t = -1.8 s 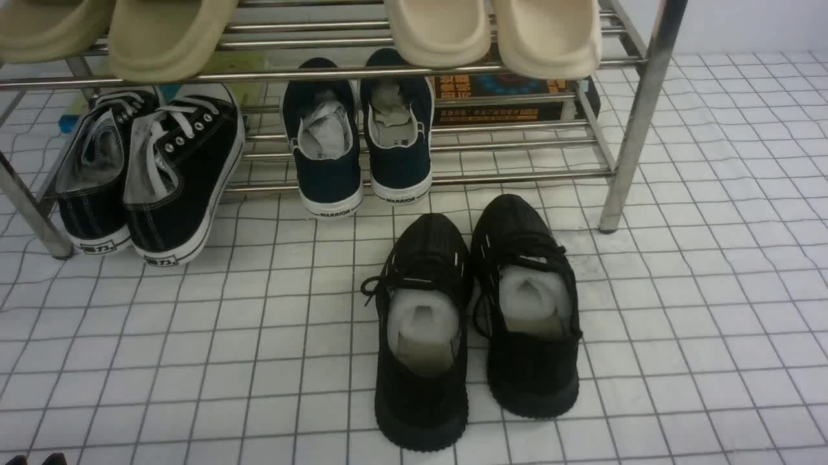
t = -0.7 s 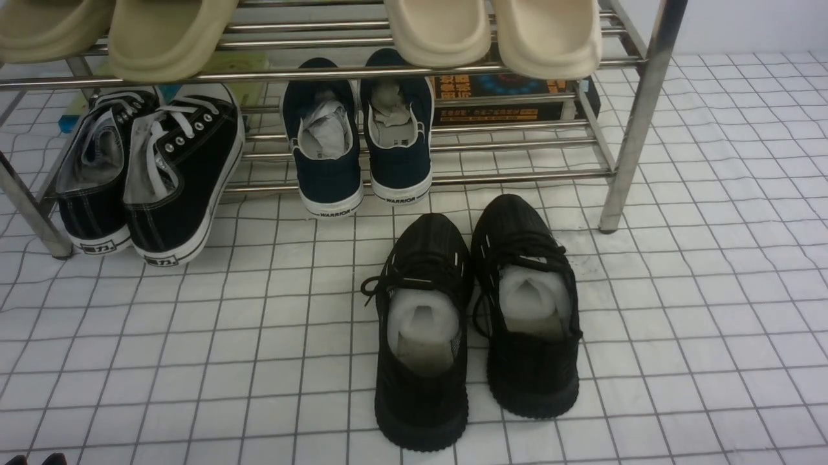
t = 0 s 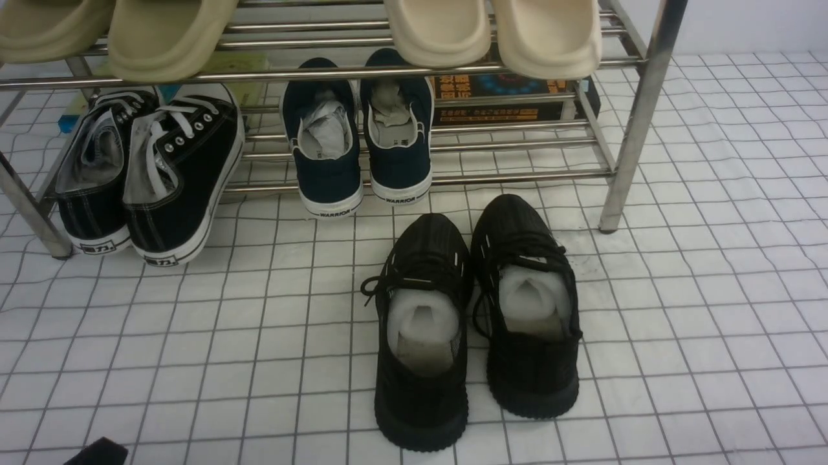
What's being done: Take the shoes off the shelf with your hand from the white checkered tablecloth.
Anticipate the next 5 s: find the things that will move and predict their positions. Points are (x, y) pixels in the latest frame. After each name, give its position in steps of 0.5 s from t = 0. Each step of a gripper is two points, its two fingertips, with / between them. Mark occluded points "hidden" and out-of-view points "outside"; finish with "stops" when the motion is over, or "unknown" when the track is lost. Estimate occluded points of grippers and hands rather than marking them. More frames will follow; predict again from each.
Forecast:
black canvas sneaker with white laces: (107, 168) (107, 168) (107, 168) (107, 168) (107, 168) (76, 183) (38, 192) (45, 302) (57, 349) stops
robot's left gripper: outside/(111, 460) (4, 357)/(4, 357) outside (2, 176)/(7, 174) (23, 191)/(64, 163) (75, 215)/(87, 205) outside outside outside (35, 227)/(41, 224) (126, 191)/(155, 170)

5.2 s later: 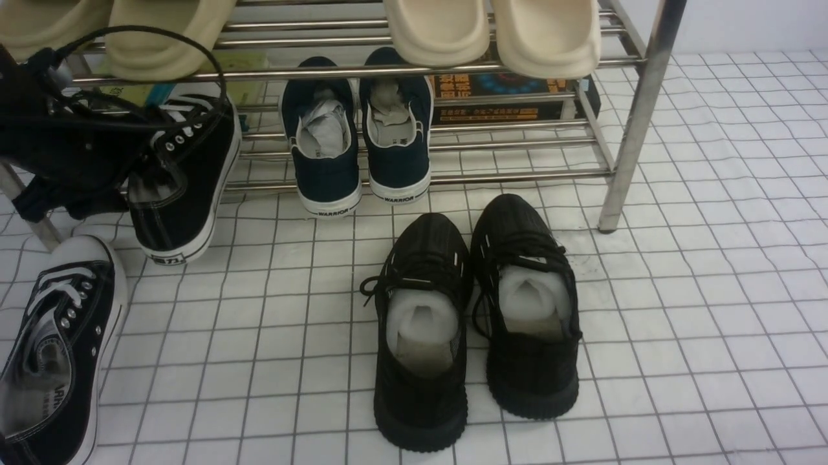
black canvas sneaker with white laces: (185, 172) (163, 194) (167, 258) (170, 323) (173, 342) stops
robot's left gripper: (131, 201)/(166, 176) (139, 233)/(141, 232) (142, 339)/(144, 338) (132, 380)/(135, 379) (72, 367)/(112, 358) (73, 362)/(73, 362) (71, 370)/(71, 370) (56, 428)/(59, 428) outside stops

